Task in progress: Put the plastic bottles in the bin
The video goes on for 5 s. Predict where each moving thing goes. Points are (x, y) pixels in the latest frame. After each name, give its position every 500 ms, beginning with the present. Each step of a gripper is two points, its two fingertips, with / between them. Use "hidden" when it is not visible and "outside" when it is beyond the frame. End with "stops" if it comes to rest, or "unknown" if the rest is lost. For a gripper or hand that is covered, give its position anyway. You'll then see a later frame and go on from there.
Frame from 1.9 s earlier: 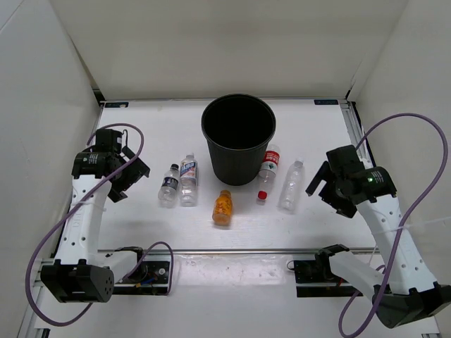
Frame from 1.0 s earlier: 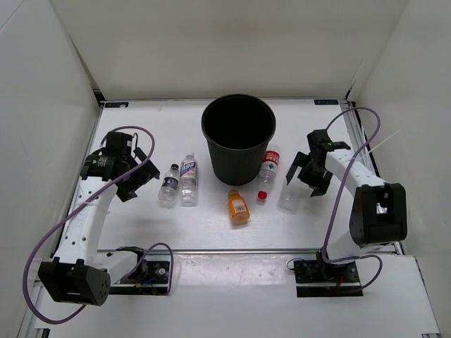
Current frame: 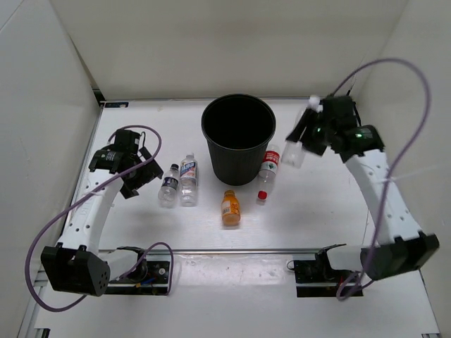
clear bottle with white cap: (300, 132) (241, 90) (227, 140) (227, 142) stops
small bottle with dark label and black cap: (169, 185) (169, 185) (166, 183) (163, 179) (160, 176) (160, 176) (160, 176) (156, 177) (178, 102) (233, 121) (235, 138)
robot's left gripper: (138, 192)/(159, 177) (143, 199)/(164, 186) (149, 199)/(169, 189) (153, 199)/(171, 191) (148, 158)/(169, 145) (153, 172)/(162, 152) (156, 186)/(161, 166) (156, 186)/(160, 175) (163, 94)/(171, 80) (218, 110)/(240, 102) (163, 119)/(186, 108)
robot's right gripper: (288, 139)/(302, 146) (228, 98)/(249, 100) (249, 101)/(276, 102) (258, 120)/(285, 120) (255, 123)/(282, 123) (255, 128)/(282, 127) (258, 137)/(285, 135) (261, 140)/(288, 138) (267, 154)/(292, 156) (280, 143)/(304, 151) (272, 164)/(289, 179)

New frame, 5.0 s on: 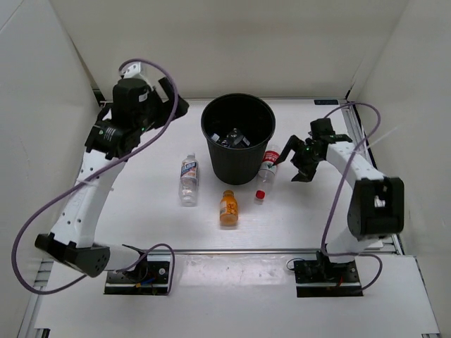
clear bottle with white cap: (226, 144) (223, 144) (223, 144) (223, 144) (225, 142) (225, 142) (225, 142) (226, 140) (219, 133) (214, 128) hidden
bottle with red label and red cap: (267, 173) (267, 173) (296, 128) (249, 100) (238, 127) (243, 129) (244, 129) (241, 125) (234, 119) (230, 115) (230, 115)
bottle with blue and white label: (189, 180) (189, 180) (189, 180) (191, 180) (189, 177) (190, 95) (239, 107) (245, 128) (239, 131) (233, 127) (234, 127)
orange bottle: (228, 208) (228, 208) (228, 208) (228, 208) (228, 208) (228, 208) (228, 208) (228, 208) (228, 209) (241, 174) (227, 131)
black bin: (238, 139) (235, 137) (235, 137) (235, 137) (237, 137) (237, 137) (237, 137) (237, 137) (228, 131) (221, 127) (221, 127)
robot's left gripper: (165, 115)/(188, 104) (153, 167)/(175, 156) (165, 174)/(185, 163) (173, 180)/(193, 171) (186, 177)/(199, 172) (177, 101)/(191, 94) (231, 116)/(251, 111) (150, 122)/(175, 111) (126, 193)/(151, 180) (124, 202)/(147, 187) (135, 201)/(158, 187)
robot's right gripper: (274, 165)/(291, 179) (263, 162)/(274, 171) (304, 135)/(313, 145) (245, 65)/(263, 68) (247, 101)/(272, 103) (275, 134)/(298, 143) (282, 148)/(301, 163) (245, 190)/(265, 192) (214, 203)/(235, 204) (239, 202)/(255, 204) (217, 93)/(240, 96)

